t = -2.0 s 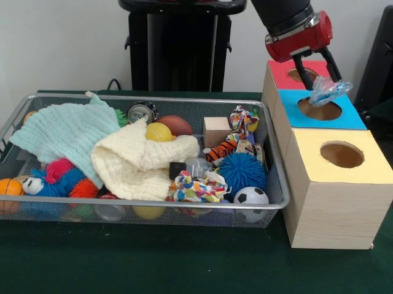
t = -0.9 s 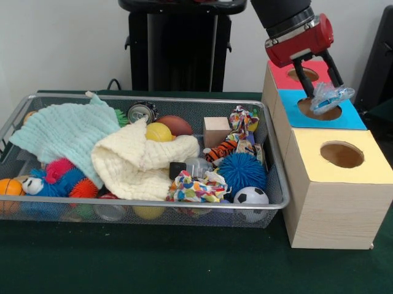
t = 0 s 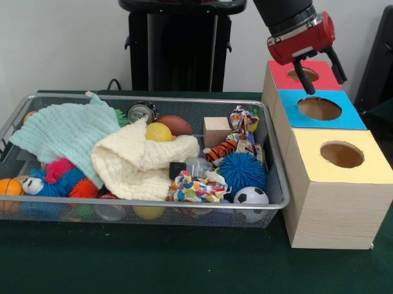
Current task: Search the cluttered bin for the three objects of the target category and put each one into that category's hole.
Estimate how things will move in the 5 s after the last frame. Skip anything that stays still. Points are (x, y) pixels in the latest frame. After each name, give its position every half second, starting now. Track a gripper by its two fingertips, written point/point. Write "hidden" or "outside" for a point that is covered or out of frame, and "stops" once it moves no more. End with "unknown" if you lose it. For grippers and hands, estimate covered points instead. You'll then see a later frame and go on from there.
gripper: (335, 84)/(313, 92) (333, 84)/(311, 92) (331, 83)/(309, 91) (322, 82)/(300, 89) (304, 81)/(283, 88) (282, 79)/(262, 85) (260, 79)/(240, 85) (236, 84)/(217, 90) (205, 92)/(187, 97) (181, 101)/(164, 106) (166, 111)/(148, 115)

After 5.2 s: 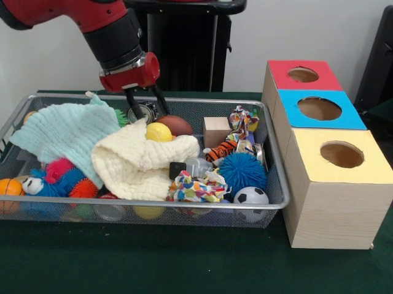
cream cloth: (139, 161) (139, 161) (139, 162) (139, 162) (139, 162) (139, 162) (141, 163) (144, 168) (150, 171) (154, 173) (154, 173)
mint green cloth: (71, 135) (71, 135) (70, 136) (69, 137) (69, 137) (69, 137) (68, 137) (66, 139) (75, 145) (83, 150) (82, 151)
brown teddy bear: hidden hidden hidden hidden hidden hidden hidden (110, 176) (114, 181) (117, 184) (116, 184)
gripper: (161, 116)/(143, 120) (143, 124)/(124, 128) (132, 132)/(112, 137) (132, 133)/(112, 139) (132, 133)/(112, 139) (128, 131)/(108, 136) (121, 131)/(99, 136) (133, 147)/(111, 152) (153, 169)/(130, 175) (160, 172)/(137, 178) (154, 175)/(131, 180)

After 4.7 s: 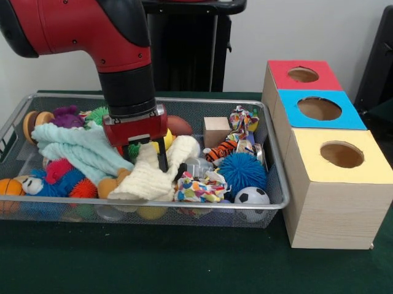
cream cloth: (154, 173) (153, 173) (153, 173) (153, 173) (154, 173) (154, 171) (153, 171) (148, 171) (144, 171) (142, 172) (141, 172)
mint green cloth: (83, 151) (82, 151) (82, 151) (82, 151) (82, 151) (83, 150) (82, 149) (77, 147) (74, 146) stops
brown teddy bear: (117, 184) (116, 184) (115, 184) (116, 184) (116, 184) (116, 183) (114, 182) (107, 182) (102, 182) (100, 182) (98, 183)
gripper: (158, 174)/(135, 180) (154, 175)/(131, 180) (155, 175)/(132, 180) (156, 175)/(133, 180) (157, 175)/(135, 180) (156, 170)/(133, 173) (152, 167)/(130, 169) (137, 167)/(114, 169) (130, 172)/(106, 174) (118, 174)/(102, 175) (107, 174)/(107, 174)

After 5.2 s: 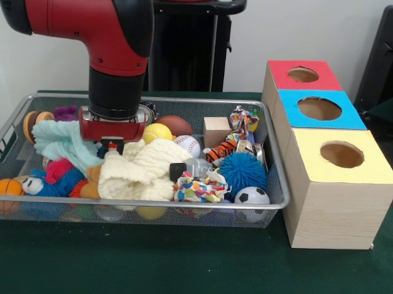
cream cloth: (141, 172) (141, 172) (140, 172) (154, 170) (182, 162) (222, 157) (236, 157) (216, 156) (196, 162) (190, 164) (184, 167)
mint green cloth: (71, 145) (71, 145) (71, 145) (87, 149) (109, 153) (142, 166) (149, 165) (140, 166) (135, 167) (133, 167) (130, 167)
brown teddy bear: (98, 183) (98, 182) (98, 182) (117, 181) (149, 175) (190, 173) (206, 162) (193, 167) (175, 175) (171, 178) (167, 180)
gripper: (107, 174)/(107, 174) (107, 174)/(107, 174) (113, 172)/(113, 172) (151, 163)/(151, 163) (190, 155)/(190, 155) (230, 149)/(230, 149) (234, 138)/(234, 138) (201, 136)/(201, 136) (186, 138)/(163, 142) (174, 143)/(149, 147) (157, 150)/(132, 153)

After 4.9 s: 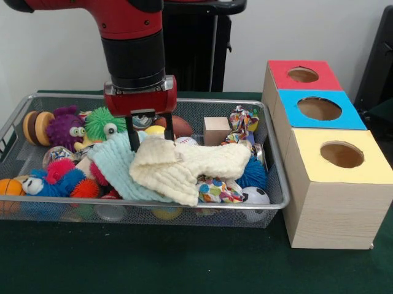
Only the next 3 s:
gripper: (163, 149)/(138, 152) (157, 150)/(131, 152) (156, 152)/(131, 153) (157, 152)/(132, 154) (162, 150)/(137, 151) (178, 135)/(153, 136) (187, 131)/(162, 133)

